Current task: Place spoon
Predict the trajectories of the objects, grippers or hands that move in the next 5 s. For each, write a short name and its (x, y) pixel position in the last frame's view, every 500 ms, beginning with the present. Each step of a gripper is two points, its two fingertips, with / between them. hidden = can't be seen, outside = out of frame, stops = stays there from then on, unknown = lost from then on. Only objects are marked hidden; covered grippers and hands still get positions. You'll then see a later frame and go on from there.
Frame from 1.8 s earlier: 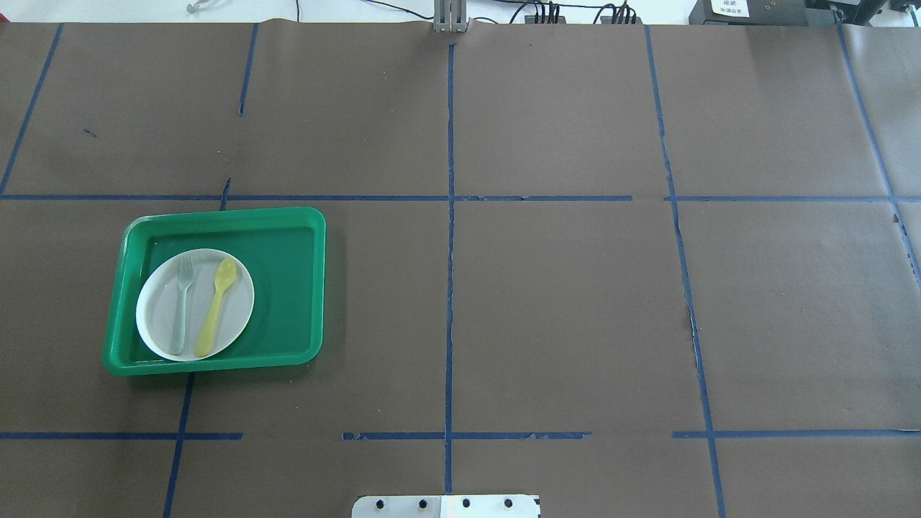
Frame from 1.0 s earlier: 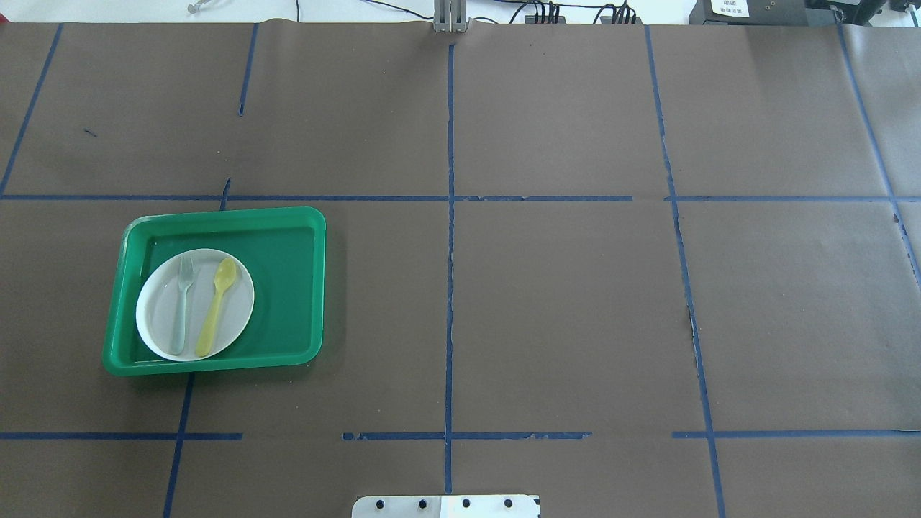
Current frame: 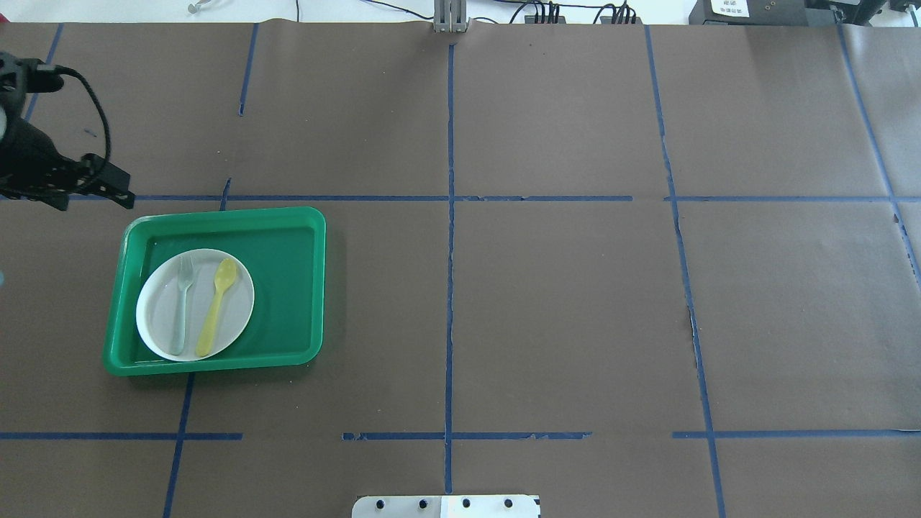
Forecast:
yellow plastic spoon: (217, 304) (217, 304) (217, 304) (217, 304) (217, 304) (219, 305) (216, 304) (195, 284) (183, 268) (224, 278) (265, 287)
robot's left gripper: (65, 204)/(127, 204) (158, 265)/(216, 260) (189, 294)/(237, 290) (199, 298)/(233, 295) (201, 302)/(233, 300) (208, 304)/(233, 302) (214, 302)/(223, 302) (191, 297)/(200, 296) (177, 262)/(187, 261) (245, 260)/(255, 259) (268, 283)/(277, 281)

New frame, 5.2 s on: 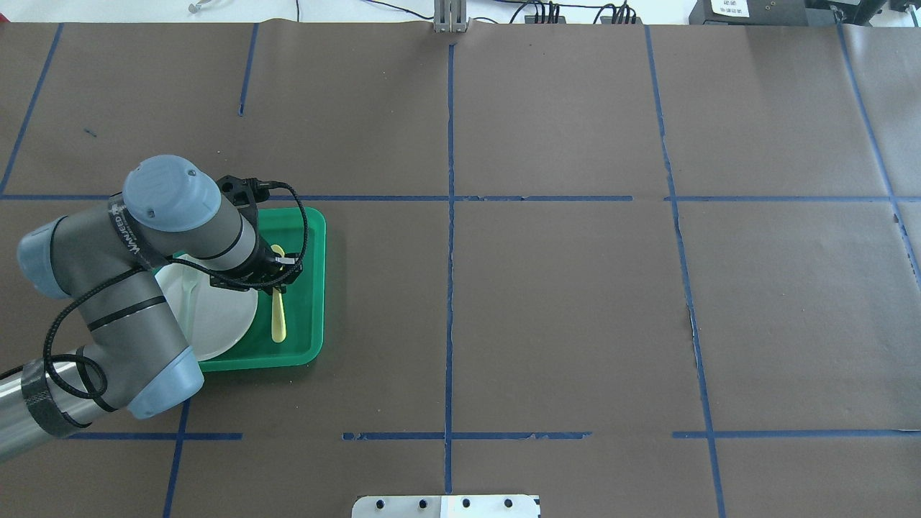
robot's left gripper: (273, 289)/(282, 288) (274, 296)/(293, 294) (256, 290)/(303, 284) (224, 240)/(282, 236) (99, 152)/(165, 157) outside outside outside stops

